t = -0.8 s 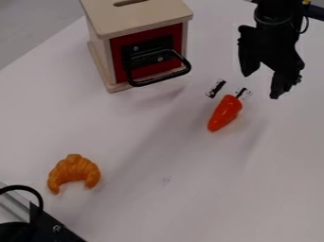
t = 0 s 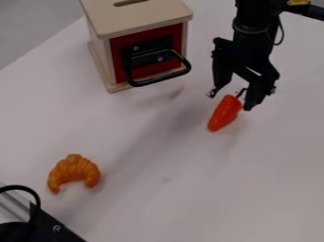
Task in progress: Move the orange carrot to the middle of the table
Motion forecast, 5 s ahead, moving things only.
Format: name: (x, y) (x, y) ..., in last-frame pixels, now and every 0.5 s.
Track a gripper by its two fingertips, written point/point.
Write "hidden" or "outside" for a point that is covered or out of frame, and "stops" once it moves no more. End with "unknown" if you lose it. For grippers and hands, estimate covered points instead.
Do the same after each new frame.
orange toy carrot: (225, 113) (226, 113) (227, 113) (229, 105) (232, 91) (159, 70) (116, 78) (106, 91) (112, 103) (114, 109) (148, 113)
black robot gripper: (218, 90)/(247, 110) (216, 101)/(241, 118) (214, 113)/(234, 126) (215, 110)/(234, 122) (218, 98)/(238, 110) (146, 80)/(171, 82) (105, 90)/(131, 89) (97, 104)/(121, 102) (102, 116)/(126, 113) (96, 123)/(128, 119) (101, 107)/(139, 105)

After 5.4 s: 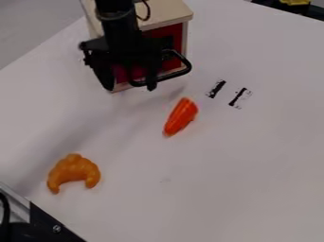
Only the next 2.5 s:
orange toy carrot: (181, 116) (199, 130) (197, 127) (186, 120) (169, 110) (168, 110)
black robot gripper: (109, 90)/(151, 90) (110, 77)/(154, 77) stops

